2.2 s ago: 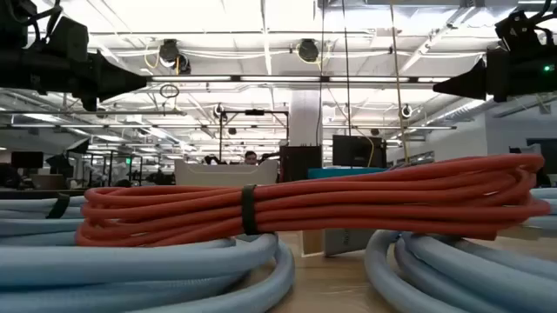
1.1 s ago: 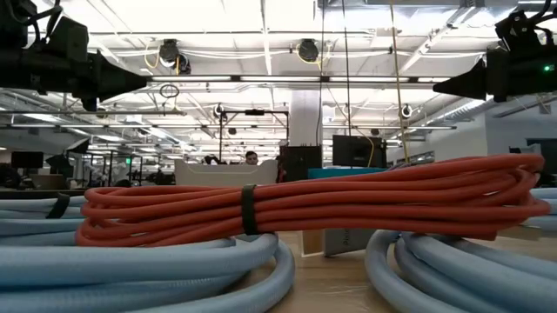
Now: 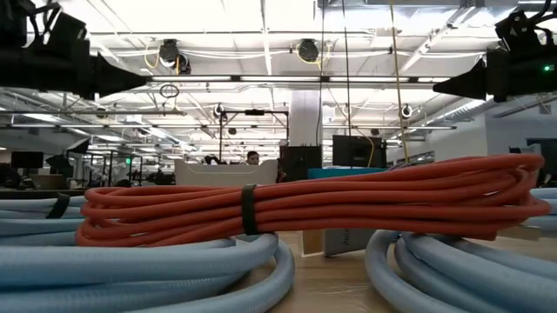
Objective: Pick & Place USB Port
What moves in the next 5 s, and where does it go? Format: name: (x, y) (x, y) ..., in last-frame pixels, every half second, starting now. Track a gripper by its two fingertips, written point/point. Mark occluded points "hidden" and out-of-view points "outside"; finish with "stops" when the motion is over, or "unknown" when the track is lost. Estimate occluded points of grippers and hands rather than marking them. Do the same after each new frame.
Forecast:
red bundled USB cable: (312, 203) (312, 203) (312, 203) (312, 203) (312, 203) (312, 203) (312, 203) (312, 203) (312, 203) (312, 203) (271, 206)
light blue coiled cable with white tie: (513, 250) (513, 250) (513, 250) (513, 250) (513, 250) (513, 250) (513, 250) (513, 250) (513, 250) (513, 250) (491, 249)
robot's left gripper: (145, 80)/(145, 80) (141, 56)/(142, 55) (139, 45)/(139, 44) (137, 53)/(138, 52) (141, 68)/(142, 67) (137, 36)/(137, 34) (141, 83)/(143, 83) (147, 99)/(149, 99) (164, 89)/(164, 88) (167, 82)/(167, 81) (169, 73)/(170, 72)
robot's right gripper: (433, 93)/(433, 93) (433, 93)/(433, 93) (433, 93)/(433, 93) (433, 77)/(433, 77) (454, 27)/(454, 27) (401, 28)/(401, 28) (375, 160)/(376, 160) (331, 125)/(338, 134) (361, 101)/(359, 118) (542, 23)/(519, 86) (462, 164)/(447, 182)

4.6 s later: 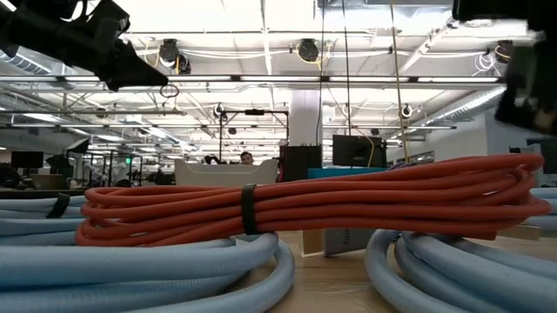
red bundled USB cable: (312, 203) (261, 207) (259, 209) (251, 209) (242, 209) (242, 209) (242, 209) (242, 209) (238, 206) (237, 205) (225, 200)
light blue coiled cable with white tie: (513, 250) (486, 249) (481, 250) (469, 250) (457, 250) (457, 250) (457, 250) (457, 250) (453, 253) (460, 254) (483, 197)
light blue coiled cable with black tie: (117, 256) (117, 256) (117, 256) (109, 256) (100, 257) (100, 257) (100, 257) (100, 257) (99, 256) (96, 256) (94, 256)
robot's right gripper: outside/(540, 110) (430, 113)/(418, 136) outside (545, 163)/(532, 168) (521, 160)/(512, 171) (506, 157)/(499, 169) (388, 74)/(389, 116) (471, 166)/(477, 182) (510, 179)/(511, 191) (521, 252)/(518, 253) outside

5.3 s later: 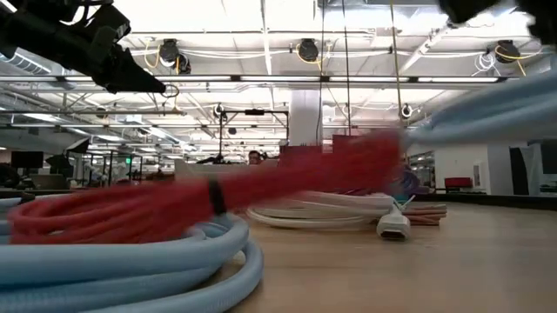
red bundled USB cable: (207, 194) (213, 201) (218, 206) stops
light blue coiled cable with white tie: (509, 111) (387, 102) (285, 94) (269, 99) (267, 125) (245, 112) (240, 112) (235, 112) (222, 118) (219, 137) (220, 159)
robot's left gripper: (164, 89)/(164, 88) (163, 93)/(163, 92) (182, 58)/(182, 55) (225, 82)/(220, 71) (231, 67)/(226, 57) (233, 78)/(227, 64) (242, 88)/(242, 87) (238, 93)/(238, 92) (217, 109)/(217, 107) (225, 138)/(225, 137) (229, 155)/(229, 154)
robot's right gripper: outside (404, 79)/(406, 78) (299, 51)/(301, 49) (289, 70)/(290, 68) (279, 95)/(281, 93) (267, 81)/(268, 78) (260, 68)/(264, 63) outside outside outside outside

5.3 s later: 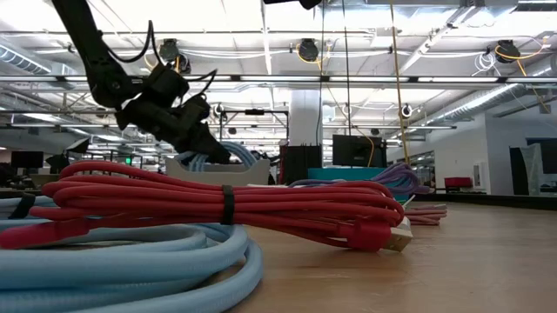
robot's left gripper: (228, 160)/(230, 155) (221, 142)/(227, 138) (221, 71)/(215, 58) (155, 86)/(150, 83) (150, 77)/(146, 75) (150, 80)/(146, 79) (119, 125)/(107, 114) (151, 126)/(132, 100) (160, 164)/(152, 141) (161, 192)/(152, 169) (161, 210)/(152, 189)
robot's right gripper: outside outside (277, 11)/outside (295, 18)/(314, 7) (318, 4)/outside (236, 30)/(241, 49) (374, 109)/(372, 116) (358, 70)/(363, 72) (359, 73)/(367, 71) (357, 83)/(366, 81) (355, 82)/(363, 80)

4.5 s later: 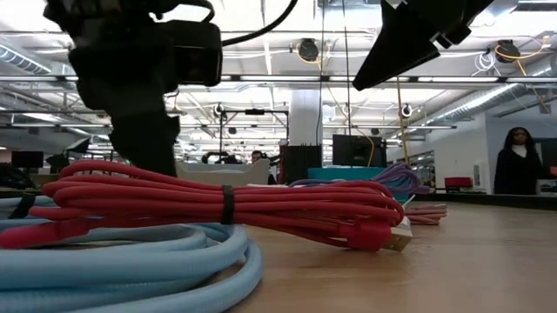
thin grey-blue cable: hidden hidden (83, 200) (156, 113) (200, 34) (206, 9) (215, 7) (220, 9) (217, 11) stops
robot's left gripper: (161, 192)/(152, 169) (161, 210)/(152, 189) (156, 202)/(155, 201) (211, 61)/(211, 61) outside outside outside outside outside outside outside
robot's right gripper: (357, 83)/(366, 81) (355, 82)/(363, 80) (354, 81)/(363, 80) (350, 77)/(360, 77) (309, 47)/(329, 50) outside outside outside outside outside outside

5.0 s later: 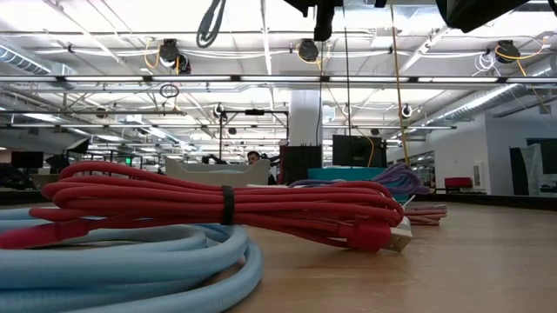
thin grey-blue cable: (213, 11) (219, 9) (291, 14) (342, 43) (346, 97) (353, 154) (353, 156) hidden hidden hidden hidden
robot's left gripper: outside outside (177, 2)/outside (167, 44)/(162, 36) (165, 54)/(159, 47) (168, 67)/(163, 60) (166, 67)/(161, 60) (166, 68)/(160, 61) (166, 68)/(160, 61) (164, 69)/(157, 62) (165, 72)/(159, 66)
robot's right gripper: outside outside (331, 10)/(331, 10) (337, 29)/(337, 29) (334, 95)/(334, 95) (363, 140)/(363, 140) (368, 147)/(368, 147) (364, 147)/(367, 140) (306, 78)/(312, 82) (327, 37)/(329, 49) (382, 114)/(372, 114)

